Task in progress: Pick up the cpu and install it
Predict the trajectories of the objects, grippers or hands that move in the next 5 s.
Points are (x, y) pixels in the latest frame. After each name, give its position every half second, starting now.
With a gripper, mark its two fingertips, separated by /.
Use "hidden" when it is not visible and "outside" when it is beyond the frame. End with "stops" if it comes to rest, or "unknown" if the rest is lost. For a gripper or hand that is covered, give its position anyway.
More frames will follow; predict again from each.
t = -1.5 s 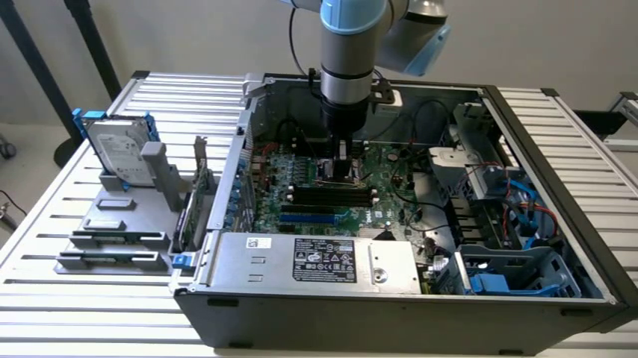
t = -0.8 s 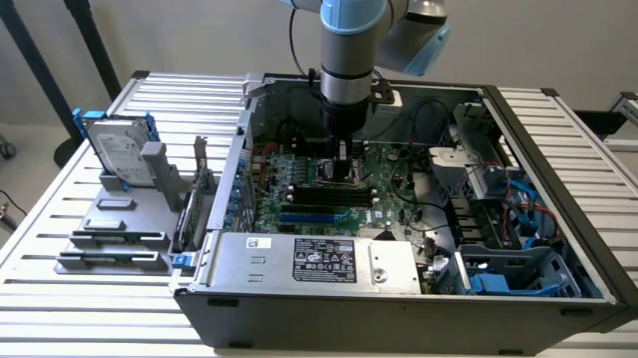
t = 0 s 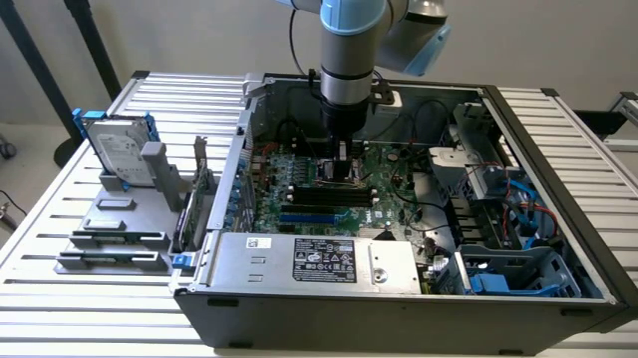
gripper: (339, 183)/(337, 166) (338, 183)/(337, 166) (339, 184)/(337, 166) (339, 185)/(337, 165) (339, 183)/(338, 163) (339, 181)/(338, 161) (339, 177)/(338, 157) (335, 176)/(334, 159) (327, 173)/(326, 163) (316, 168)/(316, 167) (314, 168)/(314, 167)

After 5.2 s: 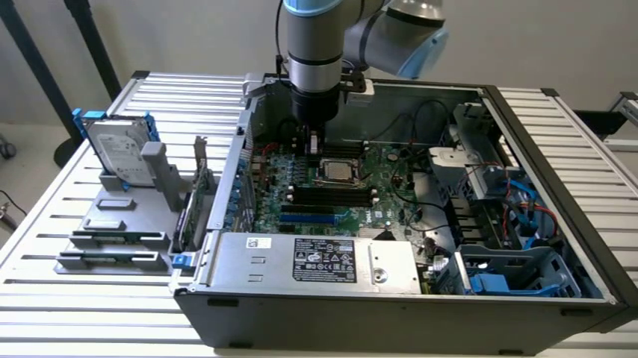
gripper: (314, 168)/(314, 167) (314, 168)/(314, 167) (314, 168)/(314, 167) (314, 168)/(314, 167) (322, 168)/(322, 168) (334, 168)/(334, 167) (345, 161)/(345, 160) (358, 152)/(358, 152) (371, 146)/(371, 146) (383, 146)/(383, 146) (390, 147)/(390, 146)

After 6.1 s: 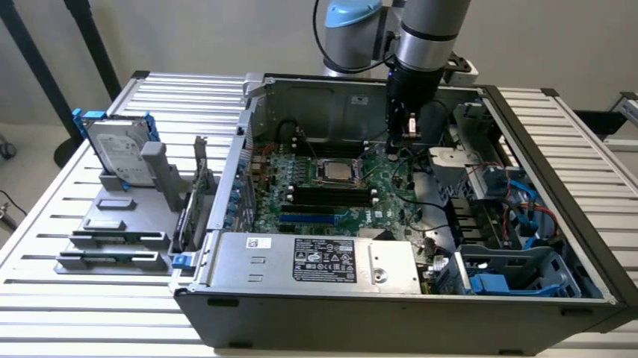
metal CPU socket cover: (362, 157) (362, 157) (362, 157) (362, 157) (362, 157) (362, 157) (361, 157) (360, 157) (355, 160) (349, 163) (344, 166)
gripper: (391, 153)/(391, 153) (390, 157)/(390, 157) (387, 158)/(387, 157) (385, 158)/(385, 158) (383, 159)/(383, 159) (380, 160)/(380, 160) (378, 160)/(377, 160) (374, 160)/(374, 160) (369, 160)/(368, 159) (362, 159)/(362, 158) (353, 158)/(353, 158)

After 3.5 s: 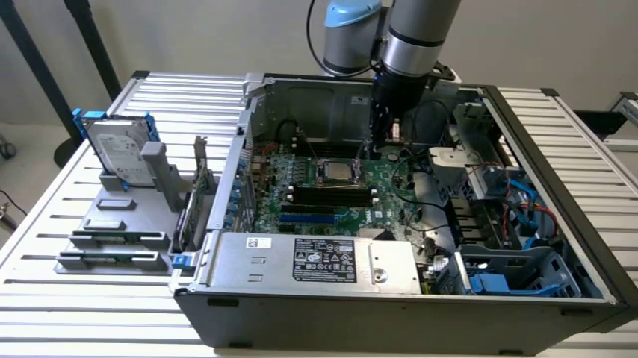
metal CPU socket cover: (360, 157) (355, 160) (349, 163) (344, 166) (339, 169) stops
gripper: (374, 160)/(374, 160) (369, 160)/(368, 159) (362, 159)/(362, 158) (353, 158)/(353, 158) (344, 159)/(344, 158) (335, 160)/(335, 159) (329, 161)/(329, 161) (325, 163)/(325, 163) (320, 167)/(320, 166) stops

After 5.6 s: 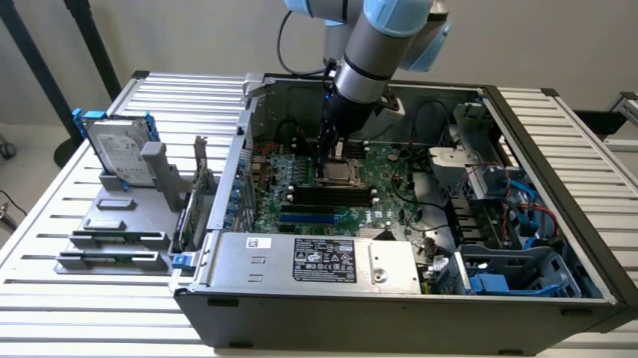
gripper: (318, 170)/(318, 169) (318, 171)/(318, 171) (318, 171)/(318, 171) (317, 169)/(317, 168) (317, 169)/(317, 169) (312, 170)/(312, 169) (304, 169)/(304, 169) stops

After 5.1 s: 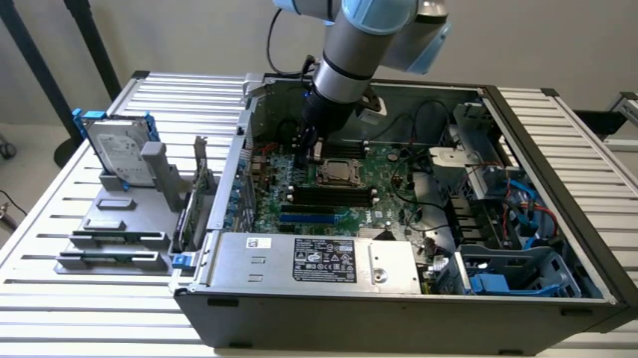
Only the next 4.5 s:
gripper: (299, 169)/(299, 169) (294, 166)/(294, 166) (292, 163)/(292, 163) (292, 161)/(292, 161) (292, 160)/(292, 160) (293, 158)/(293, 158) (295, 157)/(295, 157) (296, 156)/(296, 155) (296, 153)/(296, 153) (296, 150)/(296, 150)

